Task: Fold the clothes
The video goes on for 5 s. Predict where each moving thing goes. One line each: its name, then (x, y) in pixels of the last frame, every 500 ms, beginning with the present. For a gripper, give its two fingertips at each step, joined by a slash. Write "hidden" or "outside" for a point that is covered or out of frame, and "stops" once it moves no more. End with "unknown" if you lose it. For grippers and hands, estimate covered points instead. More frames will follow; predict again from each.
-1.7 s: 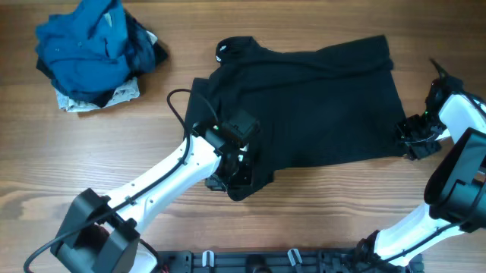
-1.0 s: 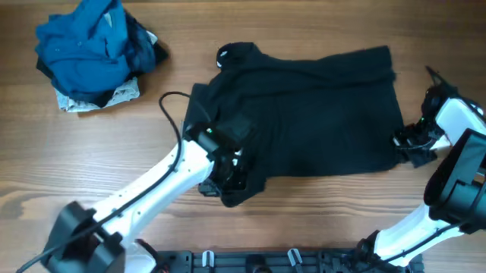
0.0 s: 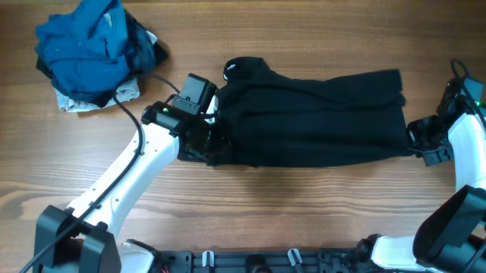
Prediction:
robot's left gripper: (229, 147)/(229, 146) (228, 132)/(229, 132) (212, 123)/(234, 118) (202, 98)/(236, 90) (218, 57)/(250, 50) (216, 68)/(241, 62) (225, 67)/(232, 65) (226, 70)/(228, 69) (226, 67)/(227, 67) stops
robot's right gripper: (417, 149)/(417, 150) (416, 139)/(417, 141) (403, 124)/(416, 146) (392, 81)/(415, 108) (368, 55)/(393, 77) (367, 69)/(394, 89) (371, 70)/(400, 89) (378, 65)/(407, 85) (385, 75)/(409, 96) (386, 83)/(395, 91) (398, 85)/(398, 85)

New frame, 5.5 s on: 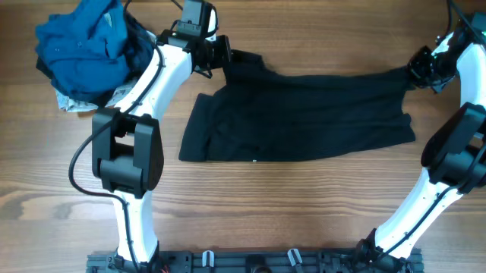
black shirt: (297, 114) (298, 114) (298, 116) (298, 120) (298, 124) stops
robot's left gripper: (224, 58)/(224, 58) (221, 56)/(221, 56) (221, 57)/(221, 57) (218, 56)/(218, 56) (206, 82)/(206, 82) (197, 105)/(198, 105) (195, 107)/(211, 103) (217, 96)/(235, 92) (218, 114)/(233, 113) (226, 137)/(226, 137) (231, 138)/(231, 138)
robot's right gripper: (405, 77)/(406, 78) (412, 75)/(413, 75) (409, 69)/(411, 71) (414, 73)/(414, 73) (424, 97)/(424, 98) (424, 101)/(427, 103) (406, 92)/(419, 101) (347, 90)/(358, 96) (340, 89)/(352, 95) (340, 88)/(352, 94) (339, 88)/(348, 93)

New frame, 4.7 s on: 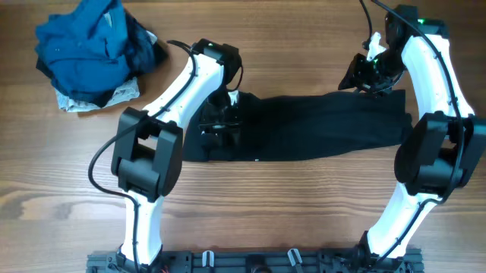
black shirt: (298, 126) (298, 126) (298, 126) (298, 126) (298, 126) (298, 126) (289, 120) (261, 115) (248, 114) stops
robot's left gripper: (223, 143)/(237, 142) (239, 112)/(239, 112) (231, 128)/(231, 128) (249, 148)/(249, 148) (241, 124)/(241, 124) (234, 129)/(235, 129) (212, 116)/(212, 116) (178, 111)/(178, 111) (150, 104)/(183, 88) stops
robot's right gripper: (340, 88)/(352, 94) (327, 86)/(335, 90) (321, 87)/(330, 91) (322, 87)/(330, 91) (325, 110)/(325, 110) (354, 121)/(356, 122) (364, 122)/(366, 123) (372, 112)/(376, 114) (363, 102)/(389, 118) (350, 110)/(372, 126) (327, 115)/(344, 126)

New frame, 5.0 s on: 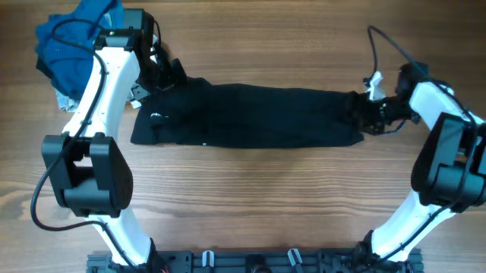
black shirt: (248, 114) (259, 116) (279, 116) (273, 116) (269, 116) (268, 116) (268, 116) (268, 116) (268, 116) (268, 116) (273, 117)
robot's right gripper: (329, 114)/(347, 125) (343, 128)/(344, 129) (387, 115)/(388, 116) (337, 109)/(342, 109) (324, 100)/(347, 104) (357, 94)/(358, 94) (334, 103)/(334, 103) (318, 103)/(319, 103) (349, 103)/(369, 115) (334, 110)/(350, 121) (341, 123)/(341, 123)

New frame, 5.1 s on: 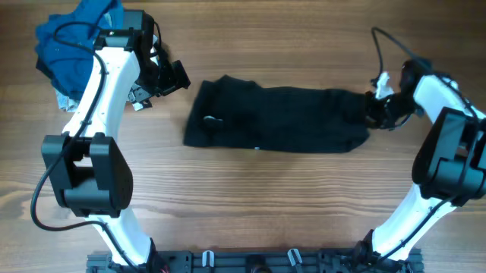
black shirt: (276, 118) (299, 117) (294, 116) (289, 116) stops
robot's right gripper: (350, 120)/(351, 121) (378, 112)/(379, 112) (326, 110)/(335, 109) (304, 104)/(327, 103) (333, 73)/(350, 81) (341, 89)/(342, 90) (309, 95)/(309, 96) (325, 91)/(326, 91) (317, 134)/(318, 134) (321, 96)/(324, 98) (303, 97)/(306, 99)

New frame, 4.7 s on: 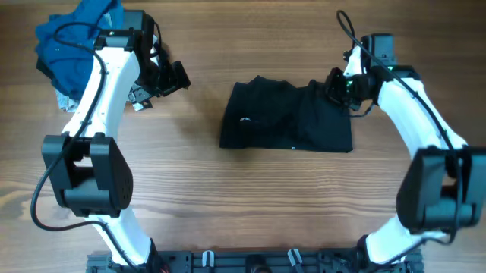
black shirt: (287, 116) (286, 116) (286, 116) (286, 116) (286, 116) (286, 117) (290, 119) (294, 122) (294, 123) (281, 119) (268, 115)
robot's left gripper: (153, 107)/(186, 91) (153, 107)/(186, 91) (153, 108)/(186, 92) (153, 108)/(186, 92) (173, 111)/(204, 97) (211, 119)/(237, 110) (252, 122)/(275, 116) (263, 124)/(270, 122) (238, 127)/(239, 127) (196, 110)/(196, 110) (230, 101)/(230, 101)
robot's right gripper: (318, 92)/(321, 94) (303, 99)/(304, 100) (302, 101)/(307, 103) (297, 124)/(302, 127) (301, 94)/(331, 102) (301, 98)/(332, 106) (301, 99)/(332, 108) (302, 101)/(332, 109) (305, 102)/(336, 110) (311, 93)/(344, 101) (289, 117)/(318, 123)

